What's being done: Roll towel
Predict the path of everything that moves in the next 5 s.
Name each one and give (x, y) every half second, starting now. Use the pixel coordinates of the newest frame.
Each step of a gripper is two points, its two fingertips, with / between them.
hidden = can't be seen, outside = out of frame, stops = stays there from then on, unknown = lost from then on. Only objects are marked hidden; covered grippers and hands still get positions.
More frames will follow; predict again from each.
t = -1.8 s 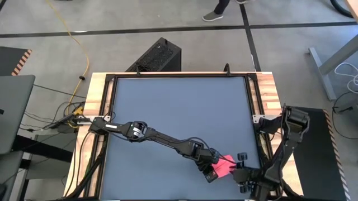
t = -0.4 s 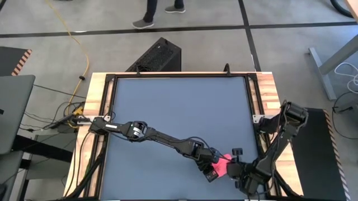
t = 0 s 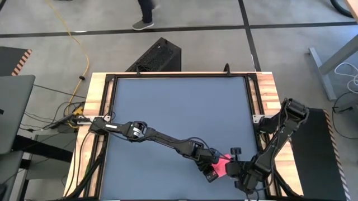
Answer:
robot's left gripper: (210, 174)/(210, 174) (209, 173)/(209, 173) (209, 173)/(209, 173) (209, 173)/(209, 173) (209, 173)/(209, 173) (209, 174)/(209, 174) (210, 169)/(210, 169) (208, 171)/(210, 175) (211, 167)/(212, 173) (214, 169)/(214, 174) (217, 172)/(216, 178)
robot's right gripper: (227, 168)/(227, 164) (230, 176)/(229, 171) (230, 179)/(228, 168) (230, 172)/(228, 161) (230, 169)/(229, 160) (232, 166)/(231, 165) (233, 170)/(233, 169) (233, 172)/(232, 171) (232, 172)/(232, 171) (233, 177)/(233, 176) (231, 175)/(231, 173)

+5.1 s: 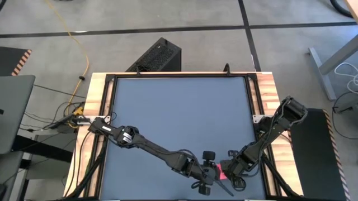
robot's left gripper: (218, 172)/(217, 178) (217, 173)/(217, 178) (213, 180)/(213, 185) (213, 173)/(214, 178) (213, 177)/(213, 178) (216, 182)/(216, 182) (217, 183)/(217, 183) (215, 175)/(215, 175) (214, 175)/(214, 175) (214, 175)/(214, 175) (216, 171)/(216, 171)
robot's right gripper: (231, 174)/(231, 173) (231, 175)/(231, 173) (231, 174)/(231, 172) (232, 175)/(232, 173) (234, 174)/(233, 172) (238, 179)/(238, 177) (241, 182)/(241, 180) (240, 176)/(239, 174) (236, 172)/(236, 167) (235, 167)/(236, 159) (232, 171)/(233, 163)

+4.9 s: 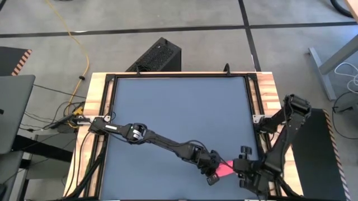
robot's left gripper: (215, 172)/(215, 172) (215, 171)/(215, 171) (216, 171)/(216, 171) (216, 172)/(216, 172) (217, 170)/(217, 171) (220, 173)/(220, 175) (223, 170)/(225, 176) (225, 172)/(228, 179) (227, 160)/(232, 165) (220, 174)/(222, 181) (220, 172)/(223, 180)
robot's right gripper: (233, 169)/(234, 161) (234, 172)/(234, 172) (233, 170)/(233, 170) (233, 165)/(234, 164) stops

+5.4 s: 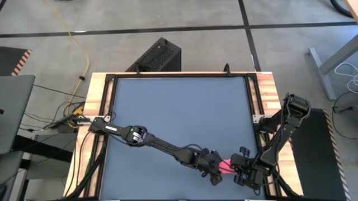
pink towel: (224, 167) (221, 166) (212, 157) (197, 145) (188, 136) (186, 135) (185, 135) (185, 136) (184, 136) stops
robot's left gripper: (218, 164)/(221, 171) (211, 166)/(212, 171) (199, 156)/(200, 159) (191, 151)/(193, 153) (174, 139)/(175, 141) (180, 135)/(181, 137) (182, 141)/(184, 147) (200, 140)/(202, 149) (190, 130)/(193, 138) (180, 134)/(184, 143) (183, 138)/(185, 142)
robot's right gripper: (231, 168)/(231, 166) (228, 166)/(228, 164) (220, 164)/(220, 162) (227, 164)/(227, 162) (240, 167)/(240, 165) (242, 163)/(243, 161) (238, 165)/(239, 163) stops

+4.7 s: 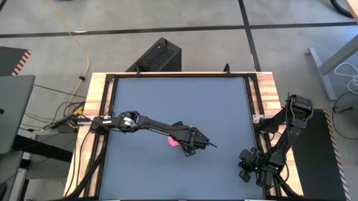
pink towel: (182, 136) (182, 137) (182, 135) (181, 136) (181, 137) (180, 137) (179, 136) (175, 134) (170, 132) (170, 124) (153, 109)
robot's left gripper: (182, 137)/(185, 145) (184, 138)/(184, 139) (184, 137)/(185, 143) (180, 135)/(183, 144) (187, 132)/(190, 141) (179, 130)/(182, 138) (177, 135)/(181, 142) (180, 139)/(180, 140) (175, 132)/(175, 133) (173, 120)/(173, 120) (157, 99)/(157, 100)

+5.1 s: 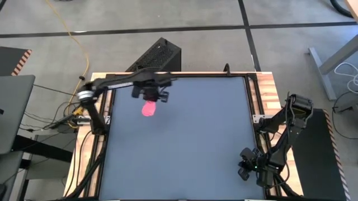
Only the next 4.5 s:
pink towel: (149, 106) (125, 125) (129, 126) (132, 127) (133, 126) stops
robot's left gripper: (152, 101)/(153, 101) (123, 122)/(124, 122) (125, 125)/(126, 125) (132, 120)/(137, 124) (131, 122)/(138, 125) (147, 111)/(154, 115) (178, 107)/(179, 107) (182, 128)/(183, 129) (182, 134)/(183, 135) (179, 138)/(180, 138)
robot's right gripper: (240, 166)/(241, 165) (238, 165)/(239, 164) (237, 165)/(238, 163) (237, 165)/(238, 163) (237, 164)/(239, 163) (238, 162)/(239, 161) (235, 155)/(236, 153) (233, 144)/(234, 143) (227, 142)/(229, 140) (208, 137)/(210, 136)

